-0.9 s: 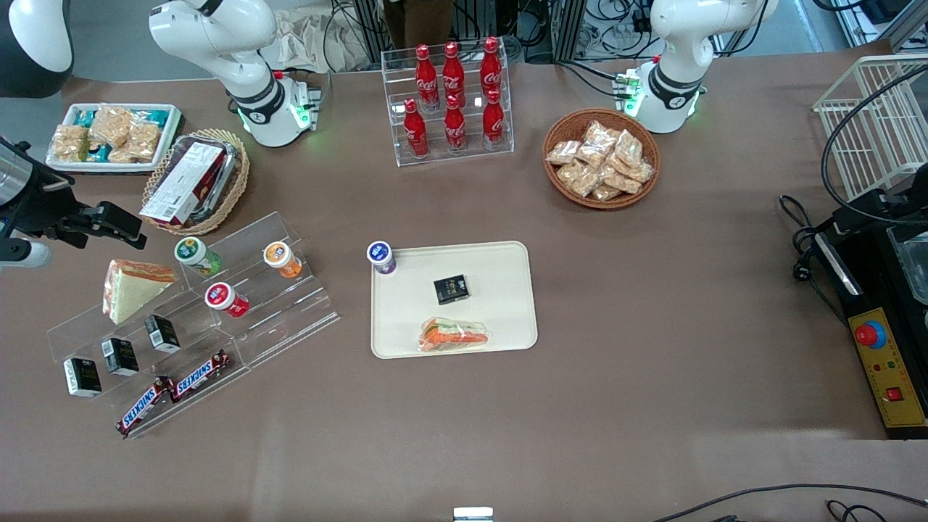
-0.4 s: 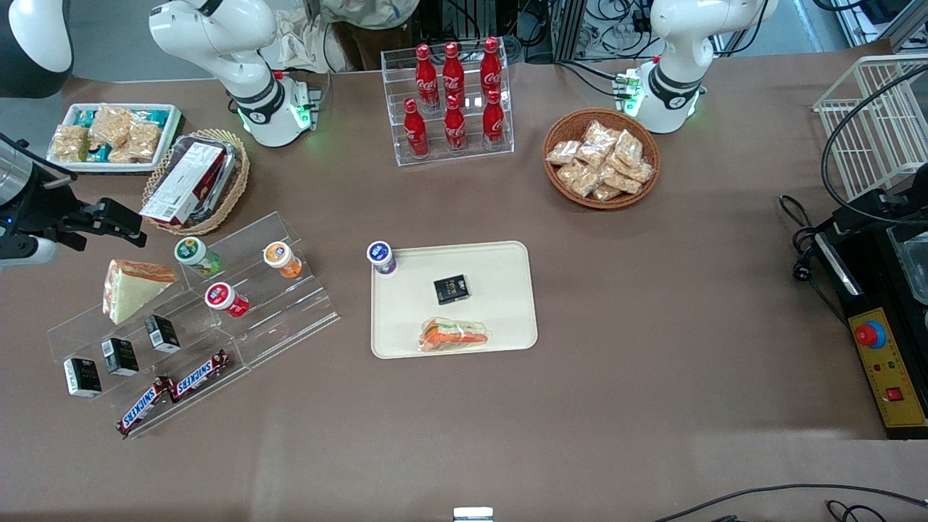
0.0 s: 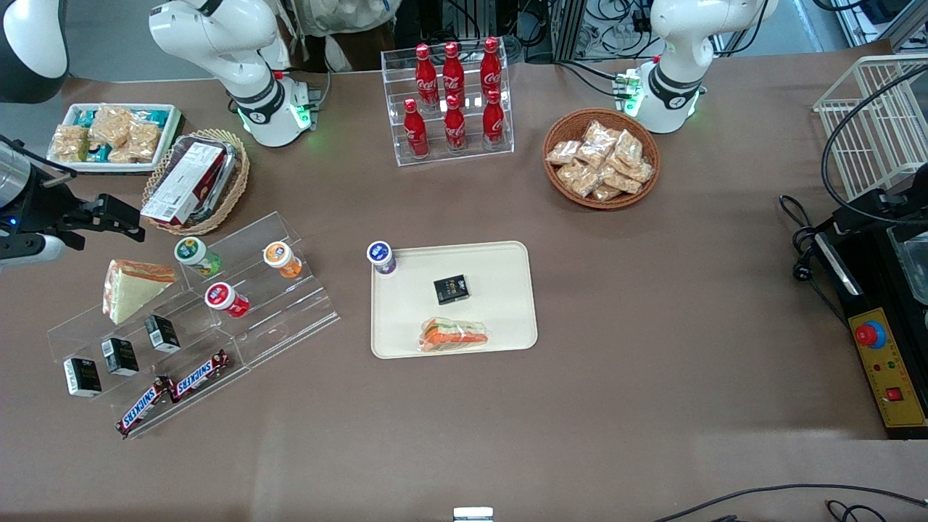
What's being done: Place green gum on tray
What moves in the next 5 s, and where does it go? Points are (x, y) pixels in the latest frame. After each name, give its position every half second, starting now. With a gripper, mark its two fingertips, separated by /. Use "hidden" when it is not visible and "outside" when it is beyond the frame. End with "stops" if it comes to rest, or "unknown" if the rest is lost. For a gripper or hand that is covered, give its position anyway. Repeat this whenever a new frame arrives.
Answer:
green gum bottle: (197, 257) (197, 257) (197, 257) (197, 257) (193, 254) (174, 243) (155, 231) (165, 214) (229, 204) (321, 227) (355, 251)
gripper: (87, 244)/(142, 236) (107, 245)/(156, 238) (148, 247)/(191, 242) (167, 250)/(208, 246) (177, 252)/(216, 248) (187, 254)/(211, 251) (158, 243)/(184, 240) (124, 205)/(155, 201) (222, 187)/(252, 190) (324, 219)/(351, 225) (364, 250)/(390, 255)

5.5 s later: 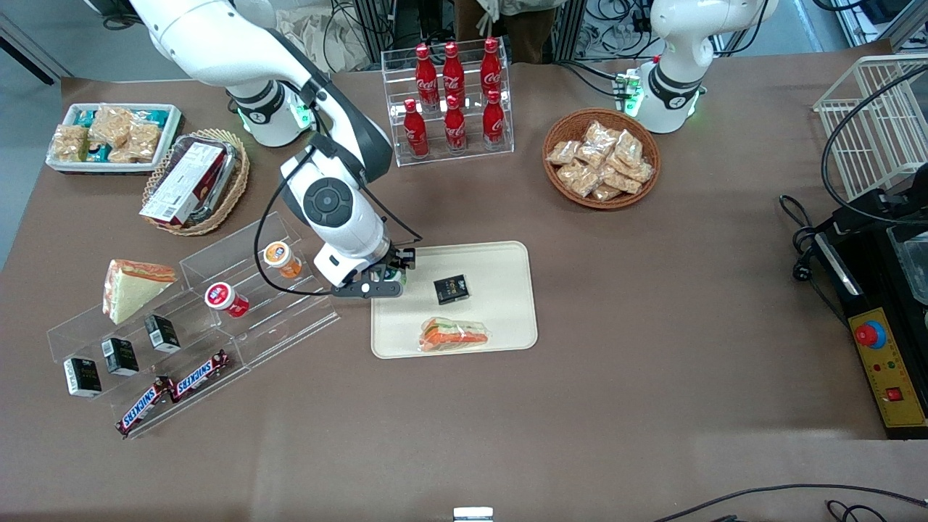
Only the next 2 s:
gripper: (380, 271)/(404, 270) (383, 279)/(406, 274) (375, 283)/(411, 273) (366, 289)/(402, 279) (332, 280)/(374, 270)

